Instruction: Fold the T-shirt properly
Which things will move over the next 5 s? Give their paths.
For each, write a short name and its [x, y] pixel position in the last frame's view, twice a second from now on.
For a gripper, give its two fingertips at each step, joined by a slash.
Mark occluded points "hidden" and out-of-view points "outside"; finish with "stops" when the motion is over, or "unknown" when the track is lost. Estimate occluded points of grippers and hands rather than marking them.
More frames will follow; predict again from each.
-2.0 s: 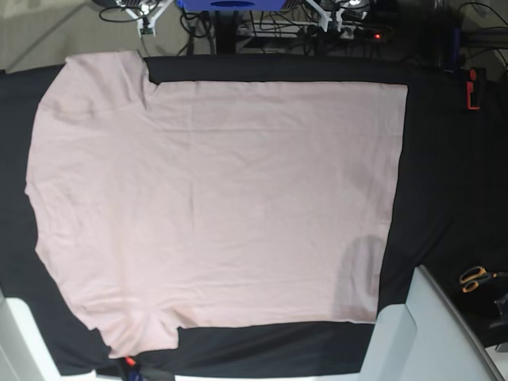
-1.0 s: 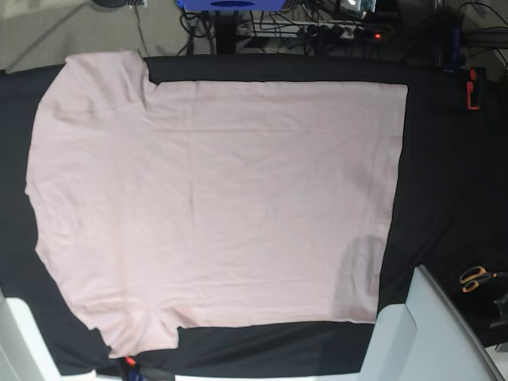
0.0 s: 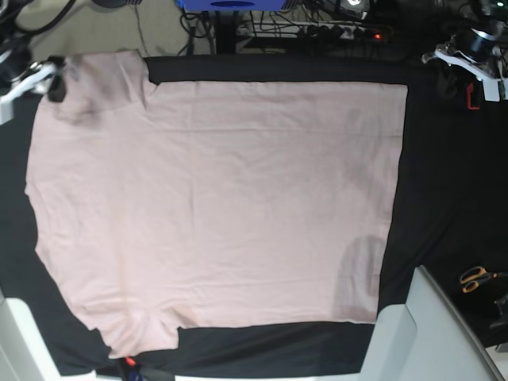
pale pink T-shirt: [208, 201] [208, 201] [208, 201] [208, 201] [208, 201] [208, 201] [208, 201] [208, 201] [207, 199] [203, 217] [203, 232]
robot's left gripper: [449, 93]/[444, 94] [463, 89]/[456, 88] [462, 86]/[455, 86] [461, 89]/[454, 89] [450, 76]/[430, 86] [428, 92]/[409, 102] [397, 103]/[379, 113] [380, 98]/[380, 98] [385, 116]/[384, 116] [392, 164]/[391, 164] [398, 192]/[397, 192]
robot's right gripper: [59, 104]/[37, 100] [41, 105]/[21, 90] [64, 108]/[47, 97] [81, 95]/[68, 87] [80, 85]/[80, 85] [80, 85]/[79, 84] [80, 85]/[79, 84] [79, 85]/[79, 84] [67, 105]/[66, 105] [48, 147]/[47, 146] [45, 182]/[44, 182]

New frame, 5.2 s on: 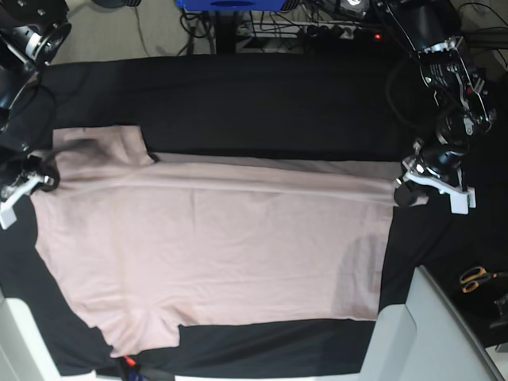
robot's left gripper: [401, 203]/[401, 204] [386, 219]/[385, 219] [371, 214]/[371, 214] [381, 225]/[369, 230] [453, 178]/[420, 195] [458, 129]/[422, 133] [456, 128]/[420, 132] [457, 128]/[420, 131] [452, 122]/[417, 127] stops
robot's right gripper: [53, 190]/[53, 190] [62, 212]/[61, 212] [69, 223]/[68, 223] [70, 237]/[52, 224] [86, 146]/[67, 131] [110, 158]/[97, 145] [115, 157]/[106, 148] [116, 156]/[111, 151] [123, 162]/[122, 162] [130, 207]/[130, 207] [149, 240]/[148, 240]

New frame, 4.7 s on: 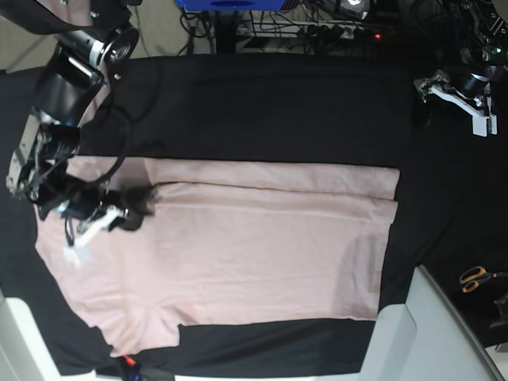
robot's left gripper: [452, 121]/[417, 126] [452, 120]/[417, 125] [450, 125]/[415, 129] [443, 129]/[421, 145] [402, 168]/[381, 184] [386, 181]/[367, 200] [409, 159]/[393, 179] [385, 188]/[366, 210] [377, 189]/[365, 203] [368, 190]/[365, 194] [367, 191]/[366, 193]
robot's right gripper: [136, 227]/[135, 227] [168, 249]/[156, 248] [64, 268]/[47, 257] [45, 145]/[34, 123] [57, 147]/[47, 128] [57, 148]/[47, 129] [57, 149]/[47, 130] [57, 149]/[47, 130] [56, 158]/[47, 138] [51, 185]/[48, 163] [48, 170]/[48, 169]

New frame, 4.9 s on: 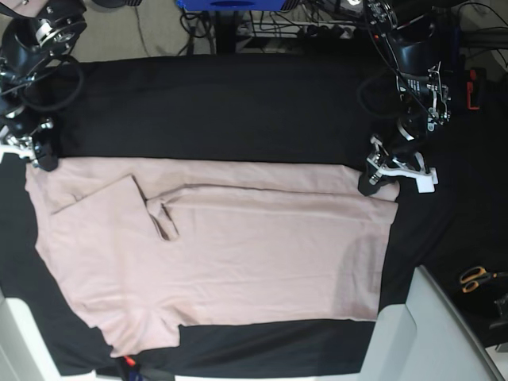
pale pink T-shirt: [203, 243] [209, 234] [215, 226] [221, 218] [223, 214] [223, 214] [222, 213] [222, 212] [223, 211] [223, 212] [220, 205]
robot's left gripper: [368, 190]/[365, 194] [368, 187]/[368, 188] [381, 168]/[380, 168] [384, 135]/[383, 135] [385, 140]/[385, 140] [385, 140]/[385, 140] [385, 140]/[385, 140] [386, 132]/[386, 132] [387, 134]/[386, 134] stops
robot's right gripper: [48, 170]/[47, 169] [49, 169]/[48, 168] [43, 154]/[43, 153] [29, 133]/[29, 132] [49, 151]/[44, 130] [52, 172]/[51, 153] [58, 166]/[58, 165] [44, 130]/[44, 129] [49, 145]/[45, 123] [57, 175]/[59, 154] [53, 151]/[53, 150]

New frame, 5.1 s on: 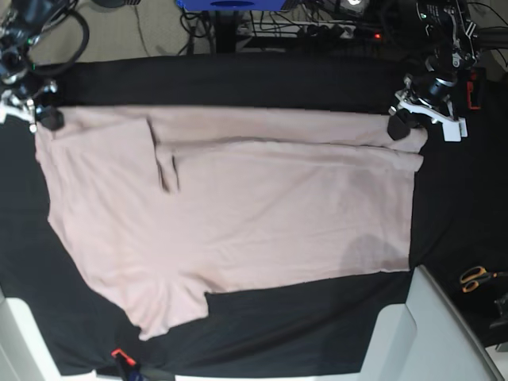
pale pink T-shirt: [220, 203] [221, 192] [221, 180] [222, 168] stops
robot's left gripper: [395, 137]/[394, 137] [394, 105]/[394, 105] [394, 96]/[394, 96] [394, 91]/[393, 92] [408, 80]/[396, 86] [503, 127]/[489, 134] [447, 165]/[428, 164] [445, 162]/[426, 161] stops
robot's right gripper: [52, 132]/[52, 131] [49, 115]/[49, 114] [44, 104]/[44, 103] [45, 101]/[44, 100] [37, 111]/[33, 86] outside [34, 204]/[8, 192] [73, 116]/[48, 97] [95, 112]/[72, 92] [96, 122]/[74, 101] [94, 125]/[70, 105]

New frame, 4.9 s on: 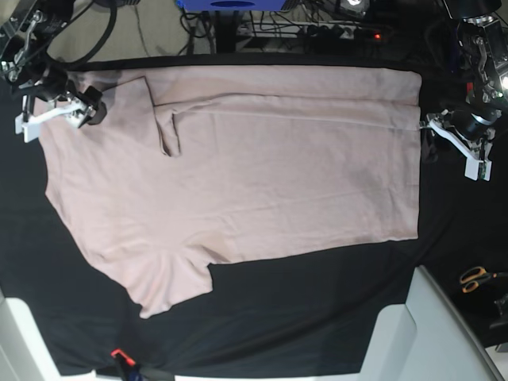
robot's left gripper: [444, 162]/[425, 160] [444, 161]/[425, 160] [443, 156]/[424, 155] [443, 149]/[424, 148] [445, 149]/[426, 147] [443, 149]/[424, 147] [442, 151]/[423, 150] stops
robot's right gripper: [94, 123]/[70, 103] [94, 131]/[71, 111] [63, 177]/[41, 156] [66, 250]/[39, 236] [83, 237]/[59, 229] [76, 225]/[76, 225] [60, 207]/[59, 207] [70, 166]/[69, 165] [77, 247]/[43, 235] [108, 245]/[74, 238] [123, 246]/[99, 241]

